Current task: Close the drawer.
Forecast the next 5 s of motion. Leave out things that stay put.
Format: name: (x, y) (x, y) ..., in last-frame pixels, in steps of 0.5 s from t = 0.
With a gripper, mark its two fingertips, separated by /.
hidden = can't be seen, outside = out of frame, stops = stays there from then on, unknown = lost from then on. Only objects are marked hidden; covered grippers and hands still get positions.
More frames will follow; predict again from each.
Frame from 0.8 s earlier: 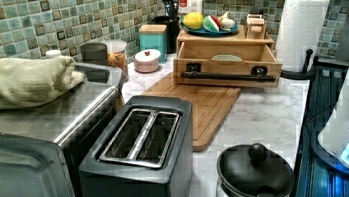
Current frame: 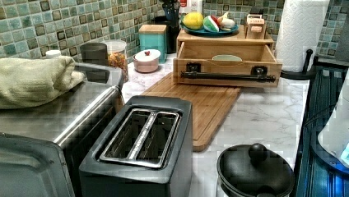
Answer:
wooden drawer with black handle: (226, 64) (226, 64) (226, 64) (226, 64) (226, 64) (226, 64) (226, 64) (226, 62) (225, 59) (224, 53) (224, 48)
robot gripper: (172, 23)/(173, 22) (173, 41)/(174, 40) (185, 54)/(187, 52) (196, 64)/(198, 63) (207, 77)/(210, 76) (216, 92)/(218, 91) (224, 91)/(226, 91) (230, 95)/(232, 94) (230, 93)/(232, 93) (221, 81)/(223, 81) (216, 71)/(219, 71)

